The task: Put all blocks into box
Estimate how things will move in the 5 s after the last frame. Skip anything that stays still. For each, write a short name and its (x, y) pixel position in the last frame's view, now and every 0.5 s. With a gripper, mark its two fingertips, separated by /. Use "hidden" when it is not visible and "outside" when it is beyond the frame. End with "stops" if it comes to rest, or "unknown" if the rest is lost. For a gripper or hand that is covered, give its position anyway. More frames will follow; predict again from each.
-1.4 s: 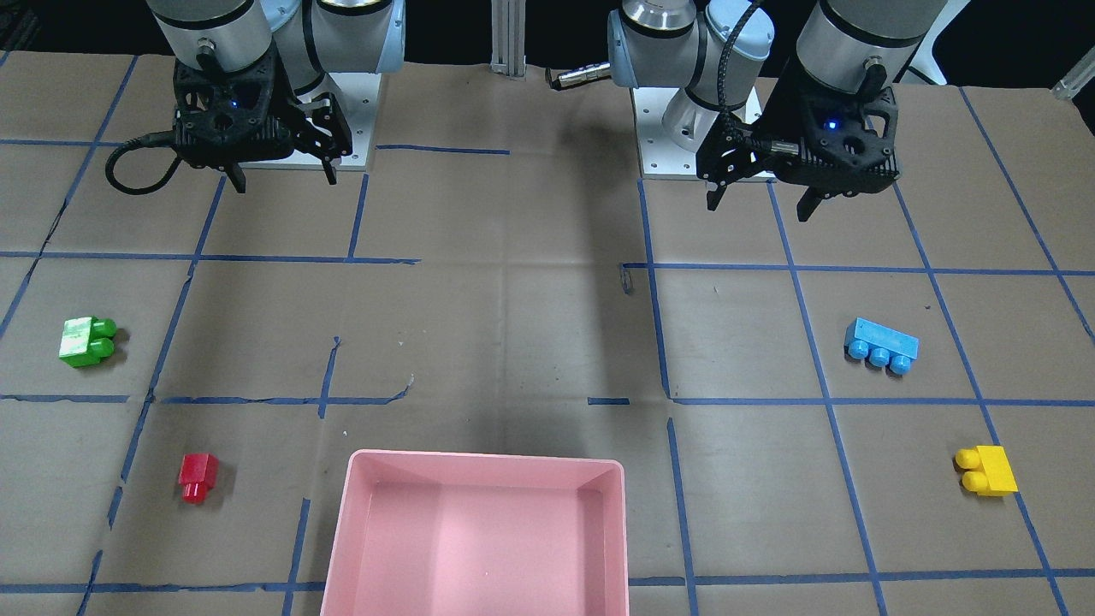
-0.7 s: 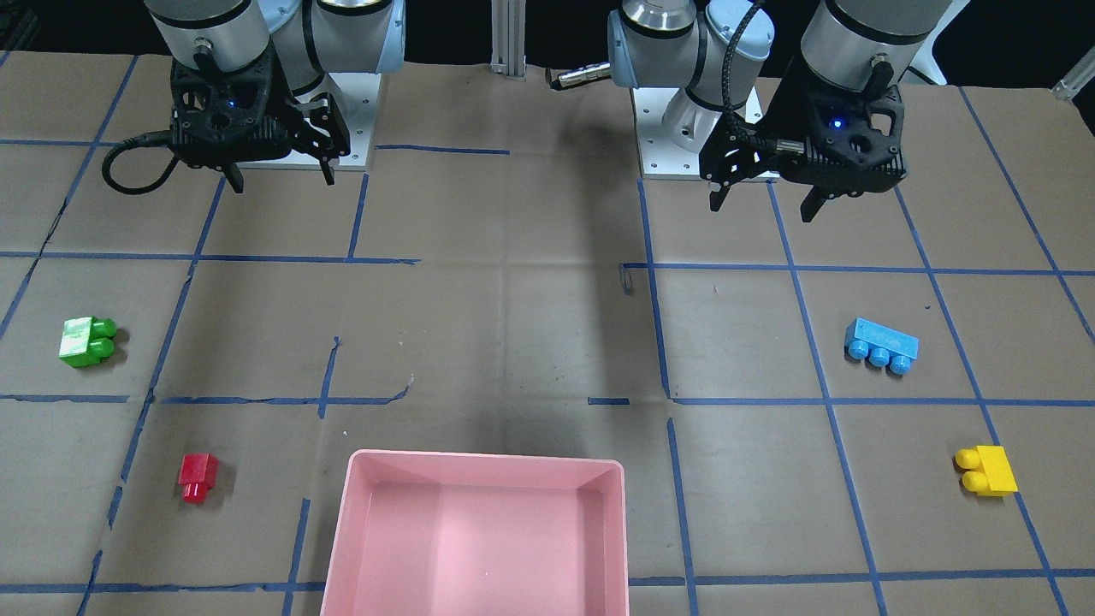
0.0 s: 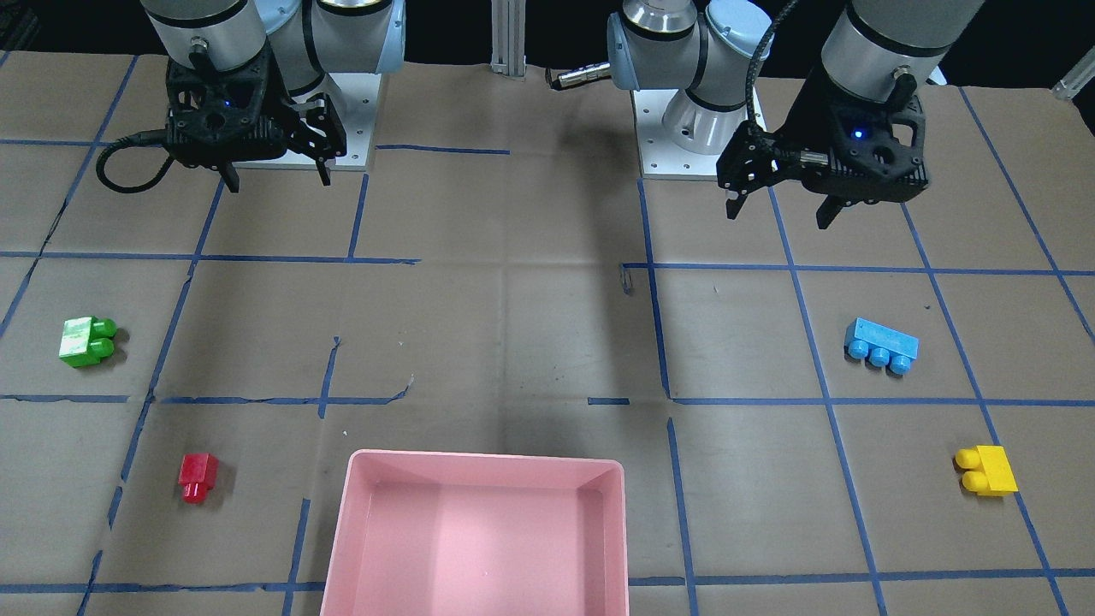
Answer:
robot's left gripper: (824, 227)/(742, 218) (984, 237)/(906, 232) (1041, 220)/(973, 216) (1002, 214)/(952, 231) (1005, 197)/(987, 245) (1008, 207)/(1013, 263) (967, 250)/(974, 305) (916, 281)/(920, 332) (892, 303)/(893, 353) (879, 318)/(877, 367) (869, 315)/(867, 363)
robot's right gripper: (325, 183)/(242, 189) (325, 183)/(242, 190) (300, 188)/(216, 196) (177, 214)/(90, 223) (79, 252)/outside (74, 321)/outside (138, 332)/(72, 344) (116, 341)/(47, 347) (105, 337)/(39, 342) (105, 335)/(41, 339) (118, 333)/(54, 338)

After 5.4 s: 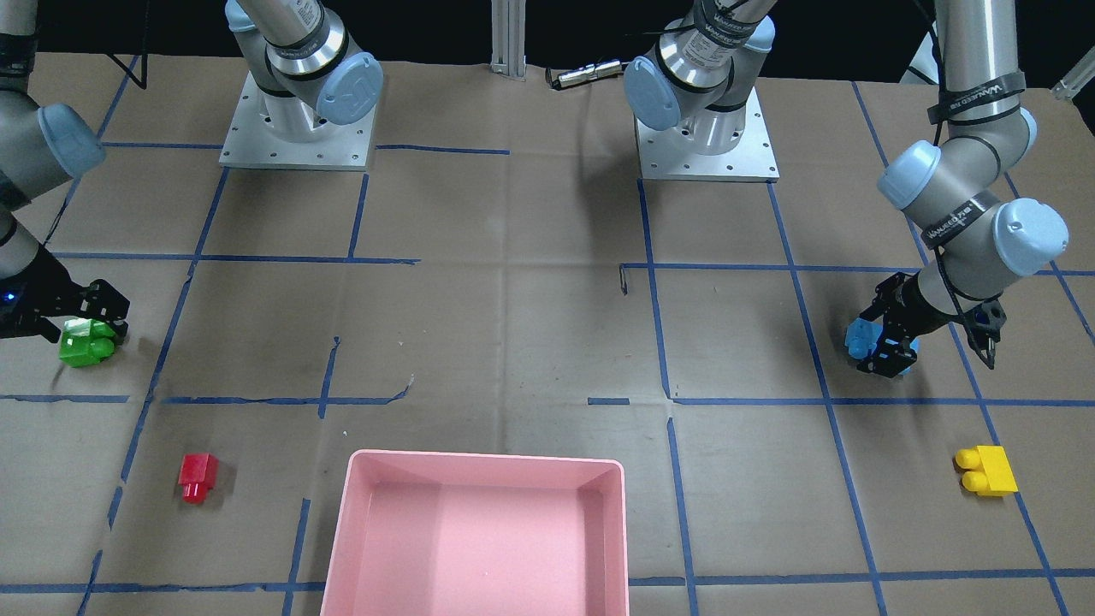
green block: (87, 342) (87, 343) (86, 343) (82, 344) (65, 342) (50, 347) (51, 395) (57, 443) (144, 474) (231, 505) (318, 536)
blue block: (881, 346) (885, 344) (889, 343) (903, 340) (956, 330) (989, 336) (888, 444) (789, 548) (715, 553) (640, 559) (566, 564)
robot's left gripper: (863, 320)/(861, 367) (863, 326)/(860, 365) (866, 329)/(864, 360) (878, 329)/(875, 360) (931, 307)/(925, 340) (979, 315)/(962, 345) (919, 412)/(881, 435) (778, 526)/(729, 548) (625, 545)/(577, 571) (584, 532)/(534, 559) (647, 506)/(577, 550)
robot's right gripper: (122, 332)/(59, 337) (115, 336)/(60, 341) (111, 340)/(56, 345) (117, 341)/(62, 346) (111, 342)/(69, 346) (71, 339)/(25, 342) (3, 373)/outside (112, 437)/(42, 465) (267, 484)/(205, 522) (352, 496)/(295, 535) (365, 518)/(309, 557)

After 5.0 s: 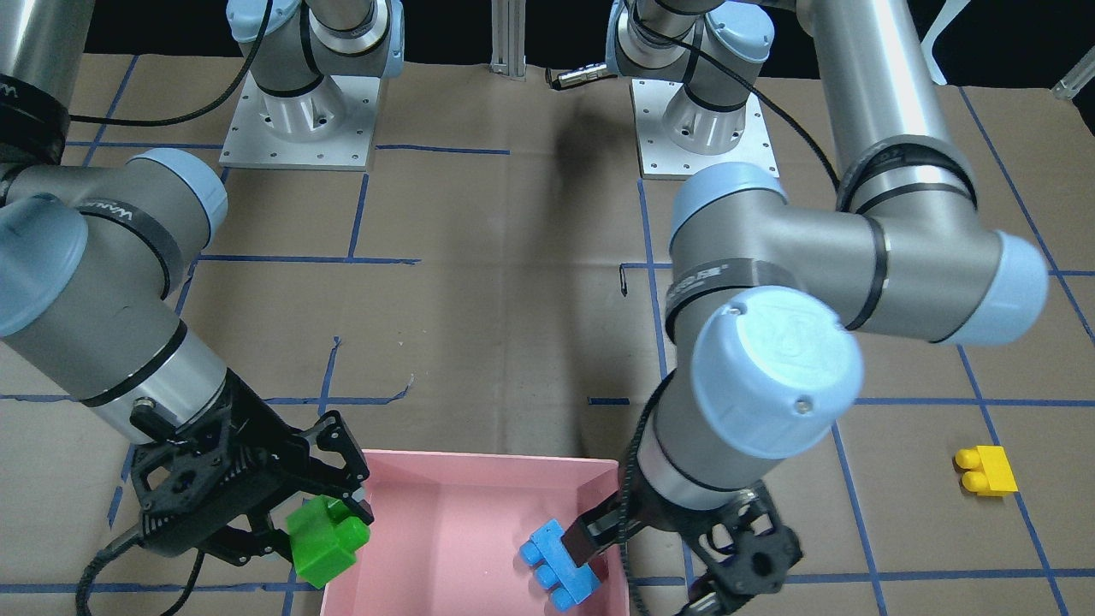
green block: (325, 539) (397, 564) (469, 589) (525, 609) stops
yellow block: (985, 471) (985, 471) (985, 471) (985, 471) (985, 471) (985, 471) (986, 471) (995, 475) (1004, 479) (1029, 479) (1054, 479)
robot's left gripper: (658, 500)/(588, 545) (808, 415)/(743, 461) (1012, 391)/(939, 420) outside/(1065, 415) outside/(1045, 477) (1026, 487)/(971, 489) (1006, 475)/(954, 475) (999, 462)/(958, 463) (994, 465)/(974, 466) (994, 467)/(986, 467) (1014, 465)/(1006, 466)
robot's right gripper: (369, 520)/(313, 559) (444, 548)/(391, 586) (477, 533)/(401, 590) (376, 524)/(288, 574) (241, 453)/(151, 475) (187, 450)/(106, 455) (205, 478)/(130, 481) (234, 471)/(163, 476) (237, 472)/(169, 476) (235, 468)/(179, 471) (223, 465)/(198, 466)

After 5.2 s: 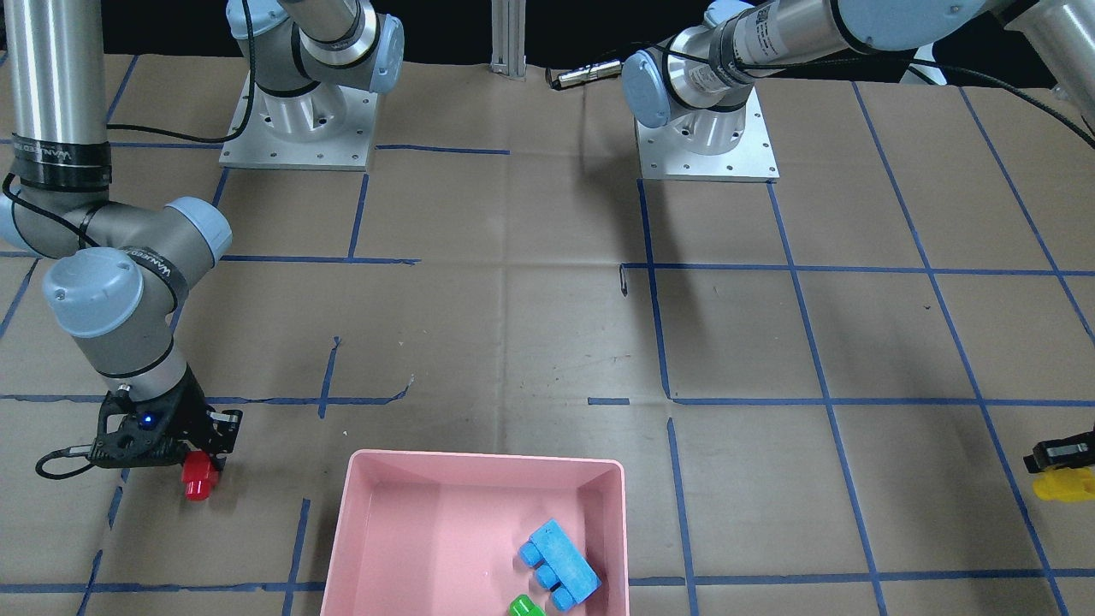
red block: (198, 476) (154, 459) (265, 491) (383, 524) (449, 554) (469, 542) (481, 524) stops
yellow block: (1064, 479) (1090, 474) (1034, 493) (975, 512) (850, 518) (728, 524) (613, 534) (541, 580) (494, 610) stops
robot's left gripper: (1038, 463)/(1029, 464) (1077, 456)/(1065, 456) (1049, 467)/(1038, 467) (953, 492)/(942, 493) (820, 500)/(809, 501) (720, 498)/(710, 500) (590, 520)/(581, 524) (546, 554)/(525, 564) (579, 539)/(508, 569) (681, 465)/(595, 483) (780, 333)/(690, 334)
robot's right gripper: (219, 463)/(193, 465) (183, 450)/(153, 451) (264, 437)/(233, 445) (402, 499)/(372, 512) (463, 532)/(421, 551) (448, 511)/(370, 543) (306, 443)/(221, 466) (234, 315)/(145, 326) (288, 193)/(197, 199) (335, 166)/(249, 169) (344, 166)/(260, 169)

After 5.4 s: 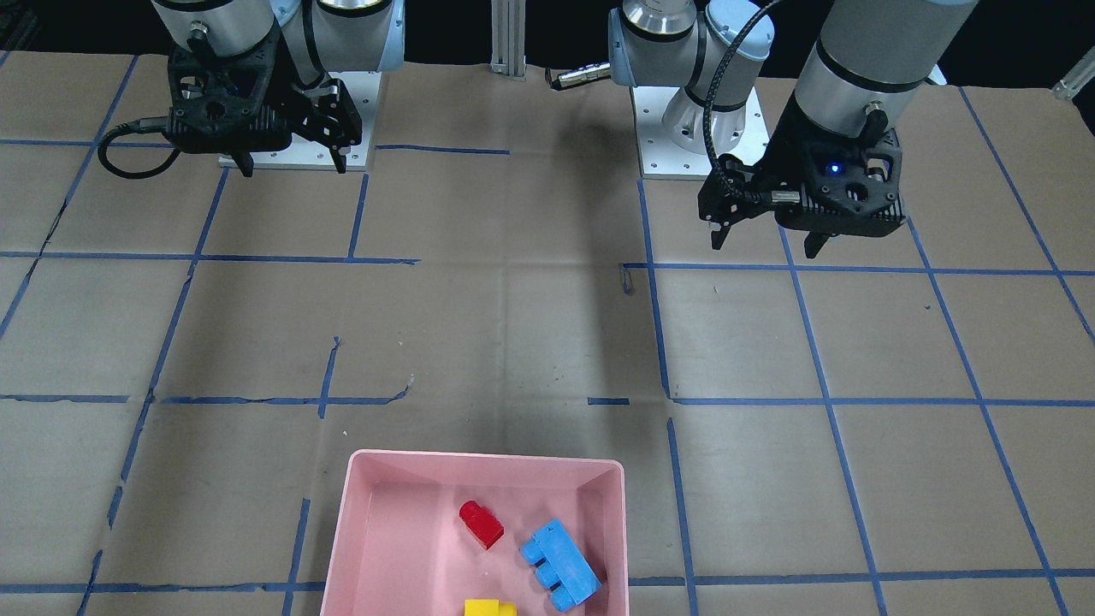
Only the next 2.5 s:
robot's left gripper: (800, 255)/(715, 248) (794, 223)/(712, 212) (792, 221)/(710, 210) (795, 222)/(713, 213) (799, 223)/(716, 217) (784, 227)/(701, 220)

